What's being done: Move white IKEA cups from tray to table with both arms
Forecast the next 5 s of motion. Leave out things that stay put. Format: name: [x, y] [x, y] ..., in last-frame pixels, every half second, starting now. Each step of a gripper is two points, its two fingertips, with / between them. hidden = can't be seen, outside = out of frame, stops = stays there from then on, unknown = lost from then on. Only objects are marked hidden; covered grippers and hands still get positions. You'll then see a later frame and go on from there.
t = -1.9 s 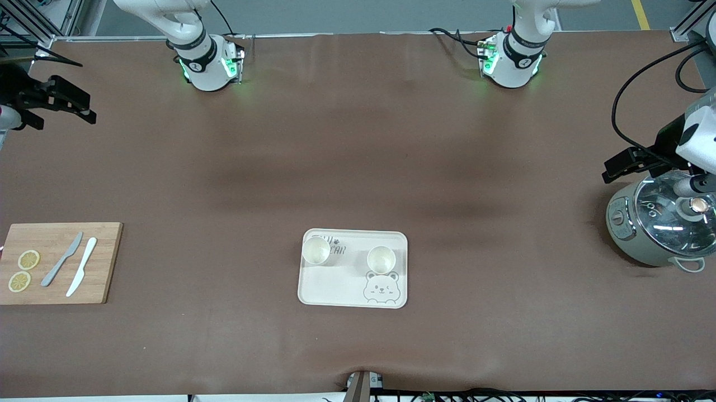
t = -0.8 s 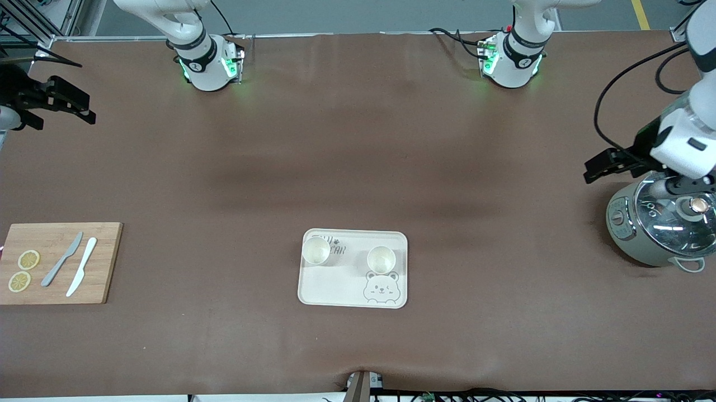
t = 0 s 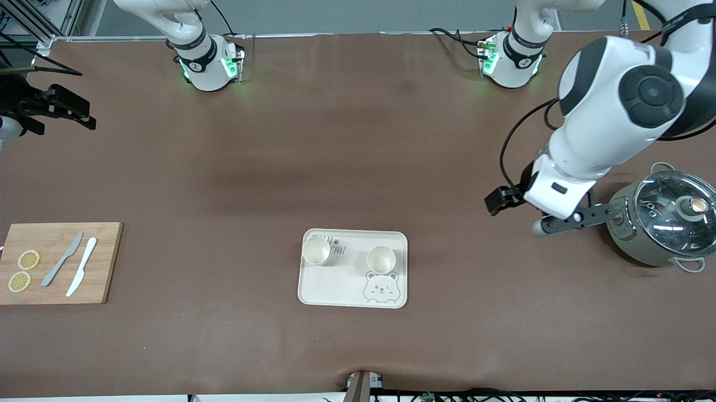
robot's left gripper: [493, 212]/[532, 203] [462, 221]/[500, 214] [428, 236]/[463, 229] [399, 244]/[432, 238] [389, 246]/[421, 240] [388, 249]/[420, 243] [386, 255]/[416, 249] [384, 259]/[414, 253] [384, 264]/[414, 258] [384, 265]/[413, 260] [378, 261]/[407, 257]
robot's right gripper: [47, 131]/[94, 126] [48, 134]/[94, 130] [49, 138]/[95, 134] [52, 141]/[98, 137] [55, 147]/[100, 144] [75, 168]/[117, 164] [90, 171]/[129, 169] [115, 187]/[150, 190] [133, 198]/[166, 204] [156, 205]/[188, 215] [178, 213]/[206, 227]

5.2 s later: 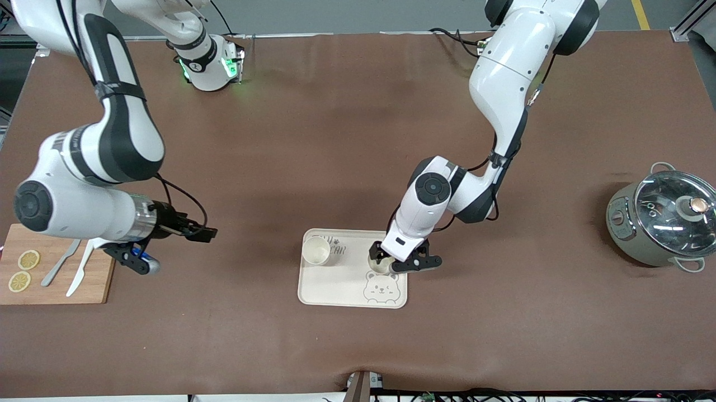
white cup: [317, 250] [317, 250] [317, 250] [317, 250] [317, 250] [317, 250] [317, 250] [319, 250] [315, 249] [288, 248] [262, 246]
white cup: [381, 260] [381, 260] [381, 260] [381, 260] [382, 261] [383, 262] [384, 262] [386, 260] [400, 253] [447, 239] [495, 225]
robot's left gripper: [378, 261]/[407, 257] [381, 264]/[411, 260] [382, 265]/[412, 260] [383, 265]/[410, 261] [384, 265]/[408, 261] [391, 265]/[398, 263] [393, 264]/[394, 264] [393, 265]/[395, 264] [404, 250]/[405, 250] [461, 219]/[463, 219] [531, 216]/[532, 216]
robot's right gripper: [187, 218]/[215, 233] [218, 227]/[244, 244] [230, 228]/[255, 247] [250, 235]/[274, 255] [272, 237]/[295, 257] [288, 231]/[311, 250] [302, 231]/[320, 246] [308, 236]/[317, 243] [311, 241]/[312, 242] [304, 247]/[305, 248] [266, 245]/[267, 246]

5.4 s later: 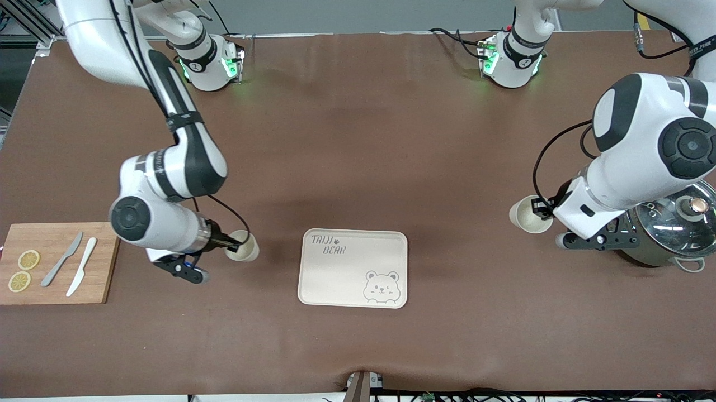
white cup: [243, 246] [210, 233] [193, 228] [183, 225] [171, 221] [161, 218] stops
white cup: [530, 214] [545, 216] [537, 225] [528, 230] [521, 238] [515, 243] stops
robot's left gripper: [542, 216]/[544, 216] [558, 217]/[559, 217] [548, 228]/[549, 228] [538, 233]/[539, 233] [528, 241]/[529, 241] [525, 245]/[526, 245] [521, 247]/[530, 246] [519, 250]/[548, 249] [538, 227]/[574, 227] [557, 217]/[597, 218] [564, 212]/[608, 214]
robot's right gripper: [232, 242]/[233, 242] [195, 230]/[196, 230] [179, 226]/[180, 227] [166, 223]/[167, 223] [156, 219]/[157, 219] [147, 217]/[148, 217] [150, 218]/[151, 218] [149, 219]/[151, 219] [136, 219]/[158, 219] [132, 215]/[160, 215] [113, 216]/[142, 216]

